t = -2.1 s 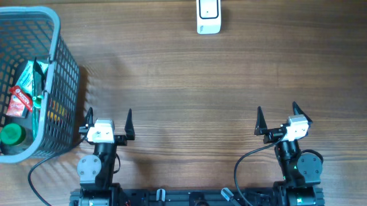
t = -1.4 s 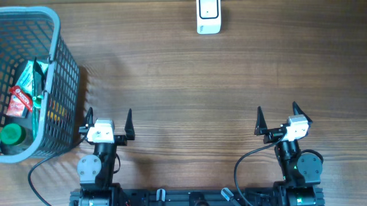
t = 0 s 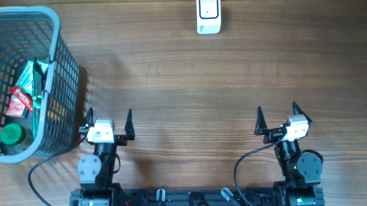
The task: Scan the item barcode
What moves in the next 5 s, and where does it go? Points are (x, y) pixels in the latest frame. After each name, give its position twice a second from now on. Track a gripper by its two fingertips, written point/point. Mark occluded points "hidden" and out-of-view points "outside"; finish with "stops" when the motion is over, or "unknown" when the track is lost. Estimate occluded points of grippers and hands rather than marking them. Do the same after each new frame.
robot's left gripper: (96, 109)/(128, 110) (96, 109)/(128, 110) (96, 109)/(128, 110) (96, 109)/(128, 110) (96, 109)/(128, 110) (96, 109)/(128, 110) (96, 109)/(128, 110) (93, 106)/(126, 108) (101, 101)/(134, 108) (82, 70)/(123, 84) (82, 47)/(122, 58)

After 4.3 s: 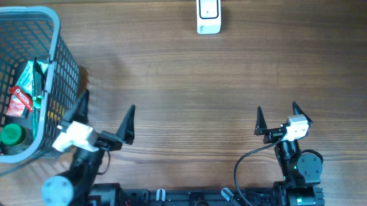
robot's left gripper: (91, 90)/(129, 103) (86, 54)/(127, 71) (57, 30)/(96, 27) (26, 31)/(64, 20) (15, 35)/(50, 18) outside outside outside outside (4, 110)/(13, 79) (2, 93)/(16, 66)

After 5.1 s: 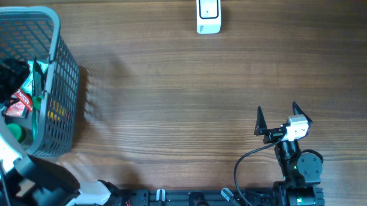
green 3M gloves packet: (37, 97) (37, 97) (37, 97) (17, 84) (54, 68) (130, 76) (180, 100) (201, 113) (203, 119) (204, 122) (204, 122)
robot's left gripper: (8, 90)/(27, 67) (25, 93)/(49, 78) (43, 90)/(44, 89) outside (33, 13)/(33, 13) (156, 48)/(156, 48) (202, 88)/(202, 88) (220, 102)/(220, 102) (206, 99)/(214, 102) (168, 46)/(194, 51) (8, 21)/outside

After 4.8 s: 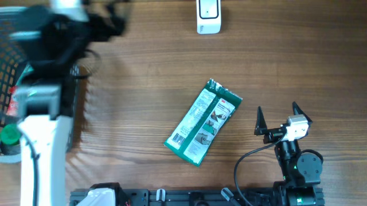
green 3M gloves packet: (204, 122) (204, 122) (204, 122) (204, 122) (204, 122) (204, 122) (204, 122) (204, 122) (207, 125) (213, 128) (213, 128)
red sauce bottle with yellow label: hidden (52, 110) (52, 110) (52, 110) (52, 110) (34, 81) (36, 62) (121, 81) (175, 92) (178, 92) (178, 92)
robot's left gripper: outside (3, 73)/(8, 40) (41, 109)/(28, 78) (51, 112)/(44, 85) (50, 109)/(49, 99) (33, 90)/(31, 80) (21, 69)/(17, 56) (110, 73)/(116, 60) (151, 76)/(163, 65) (165, 80)/(180, 70) (165, 91)/(183, 82)

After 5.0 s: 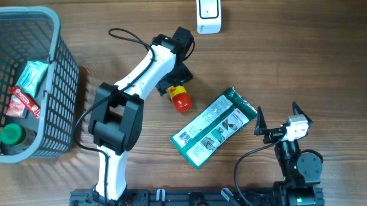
green 3M gloves packet: (213, 128) (213, 128) (213, 128) (222, 133) (225, 135) stops
red sauce bottle with yellow label: (178, 92) (178, 93) (184, 100) (197, 105) (201, 107) stops
robot's left gripper: (165, 91)/(183, 82) (174, 100)/(185, 95) (182, 105)/(190, 102) (196, 113)/(209, 113) (185, 101)/(212, 102) (169, 45)/(202, 39) (59, 17)/outside outside/(7, 49) (8, 118)/(14, 87) (4, 133)/(10, 102) (5, 146)/(10, 117)

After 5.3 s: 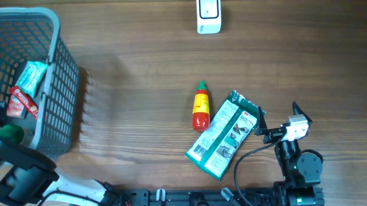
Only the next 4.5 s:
jar with green lid: (16, 136) (16, 136) (16, 136) (24, 119) (66, 92) (108, 66) (151, 76) (172, 95) (174, 100) (174, 100)
robot's left gripper: (2, 148)/(5, 119) (12, 150)/(15, 122) (15, 143)/(16, 129) (24, 124)/(24, 110) outside (85, 51)/(94, 38) (147, 80)/(159, 75) (170, 94)/(183, 95) (168, 95)/(183, 99) (159, 71)/(189, 77)

